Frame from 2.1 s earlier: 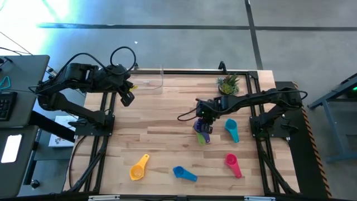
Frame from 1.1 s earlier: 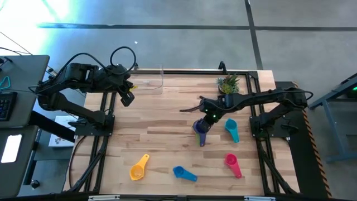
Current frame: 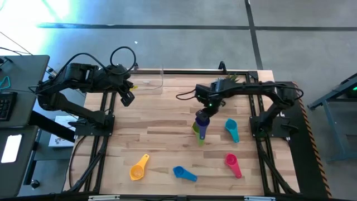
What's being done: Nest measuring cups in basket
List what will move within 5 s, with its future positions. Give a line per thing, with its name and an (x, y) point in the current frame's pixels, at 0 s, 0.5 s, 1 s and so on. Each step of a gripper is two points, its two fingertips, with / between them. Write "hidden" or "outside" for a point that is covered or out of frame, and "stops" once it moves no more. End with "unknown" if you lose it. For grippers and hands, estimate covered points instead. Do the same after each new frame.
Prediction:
robot's left gripper: (133, 84)/(134, 86) (133, 84)/(134, 86) (133, 84)/(134, 86) (133, 84)/(134, 86) (133, 84)/(134, 86) (133, 84)/(134, 86) (133, 86)/(134, 88) (133, 86)/(134, 88) (133, 86)/(134, 88) (129, 98)/(130, 100) (122, 111)/(123, 113)
robot's right gripper: (207, 118)/(207, 118) (205, 122)/(205, 122) (205, 121)/(205, 121) (202, 121)/(204, 120) (200, 117)/(202, 115) (195, 129)/(197, 127) (190, 140)/(193, 139) (191, 141)/(194, 140) (194, 141)/(197, 139) (181, 141)/(184, 139) (181, 128)/(183, 126)

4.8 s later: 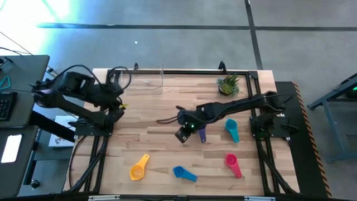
robot's left gripper: (124, 106)/(125, 108) (121, 118)/(122, 119) (117, 127)/(118, 129) (117, 137)/(118, 139) (116, 143)/(116, 145) (118, 144)/(120, 149) (126, 150)/(129, 155) (127, 156)/(131, 162) (130, 163)/(133, 167) (132, 167)/(135, 171) (133, 167)/(133, 167)
robot's right gripper: (181, 134)/(183, 132) (181, 124)/(182, 122) (172, 133)/(173, 131) (168, 137)/(170, 135) (169, 138)/(170, 135) (172, 144)/(172, 142) (179, 133)/(179, 130) (183, 128)/(183, 125) (183, 127)/(182, 124) (183, 126)/(183, 123) (182, 124)/(182, 121)

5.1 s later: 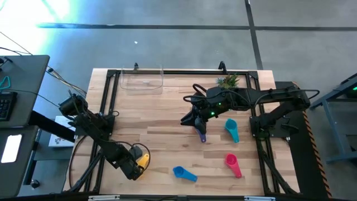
yellow measuring cup: (139, 167) (149, 160) (157, 145) (165, 130) (168, 130) stops
robot's left gripper: (133, 166)/(133, 167) (144, 159)/(144, 159) (156, 142)/(156, 142) (162, 124)/(162, 125) (168, 122)/(168, 122) (167, 126)/(167, 126) (167, 126)/(167, 126) (167, 126)/(167, 127) (168, 123)/(167, 126) (161, 114)/(161, 117) (147, 101)/(148, 105)
robot's right gripper: (182, 123)/(182, 121) (181, 119)/(182, 117) (180, 113)/(181, 111) (180, 93)/(182, 91) (183, 80)/(185, 78) (184, 81)/(186, 79) (184, 81)/(186, 80) (184, 83)/(185, 81) (184, 83)/(185, 81) stops

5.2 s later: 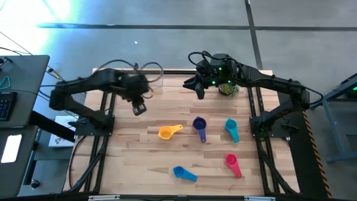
robot's left gripper: (141, 98)/(143, 102) (126, 97)/(128, 100) (122, 92)/(124, 95) (122, 90)/(124, 93) (122, 90)/(124, 93) (121, 90)/(124, 93) (121, 89)/(124, 92) stops
robot's right gripper: (184, 86)/(185, 83) (173, 79)/(174, 73) (163, 95)/(164, 88) (161, 115)/(162, 109) (163, 125)/(164, 120) (166, 127)/(166, 122) (167, 131)/(167, 126) (167, 129)/(167, 127) (168, 127)/(168, 127) (165, 121)/(165, 121) (167, 119)/(167, 119)

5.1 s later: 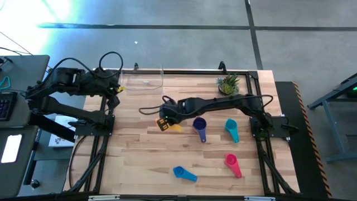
yellow measuring cup: (168, 125) (187, 119) (201, 119) (202, 124) (201, 125) (201, 126) stops
robot's right gripper: (169, 120)/(169, 120) (192, 114)/(192, 113) (207, 115)/(207, 115) (204, 122)/(204, 122) (205, 122)/(205, 122) (205, 123)/(205, 123) (205, 124)/(205, 124) (204, 124)/(206, 125) (203, 122)/(207, 123) (207, 116)/(211, 116) (216, 109)/(220, 109)

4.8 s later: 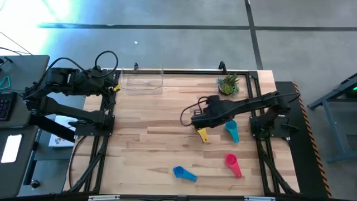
teal measuring cup: (232, 129) (232, 129) (232, 129) (232, 129) (232, 129) (232, 129) (232, 129) (229, 127) (224, 123) (216, 117) (205, 109)
robot's right gripper: (210, 112)/(213, 111) (230, 114)/(234, 114) (237, 120)/(241, 121) (235, 122)/(239, 122) (232, 120)/(235, 119) (232, 120)/(235, 118) (233, 122)/(235, 120) (233, 122)/(235, 121) (234, 121)/(234, 121) (221, 111)/(221, 111) (208, 101)/(208, 101)

